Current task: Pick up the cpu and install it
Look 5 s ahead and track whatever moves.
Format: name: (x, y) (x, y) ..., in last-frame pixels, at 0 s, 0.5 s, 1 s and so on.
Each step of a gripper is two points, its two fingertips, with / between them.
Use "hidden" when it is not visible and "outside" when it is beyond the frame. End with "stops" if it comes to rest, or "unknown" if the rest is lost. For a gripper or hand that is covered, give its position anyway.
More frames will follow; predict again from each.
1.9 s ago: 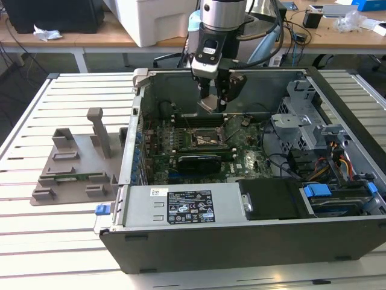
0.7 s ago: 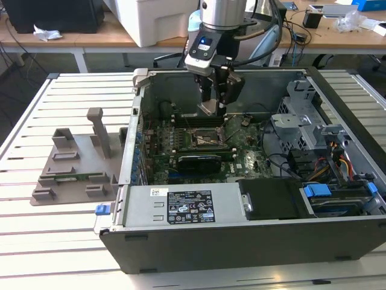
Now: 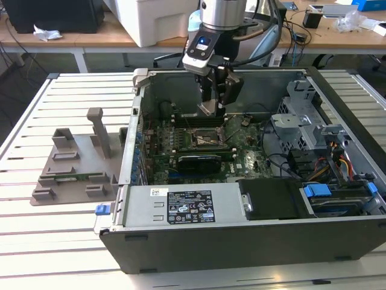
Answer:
square silver CPU chip: (210, 108) (210, 108) (209, 108) (209, 108) (209, 108) (208, 108) (208, 108) (208, 111) (208, 114) (207, 117) (207, 122)
gripper: (218, 115)/(206, 104) (217, 115)/(206, 104) (217, 115)/(207, 104) (215, 115)/(207, 104) (215, 115)/(207, 104) (213, 116)/(208, 104) (211, 116)/(208, 104) (211, 118)/(208, 106) (211, 121)/(208, 109) (211, 125)/(207, 113) (210, 130)/(207, 118)

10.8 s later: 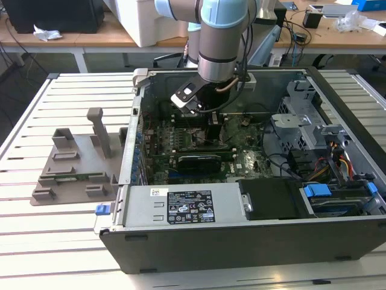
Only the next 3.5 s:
gripper: (208, 143)/(205, 129) (207, 137)/(206, 127) (206, 135)/(205, 131) (205, 136)/(205, 136) (206, 137)/(206, 137) (210, 137)/(210, 137) (211, 129)/(211, 129) (212, 120)/(212, 120)

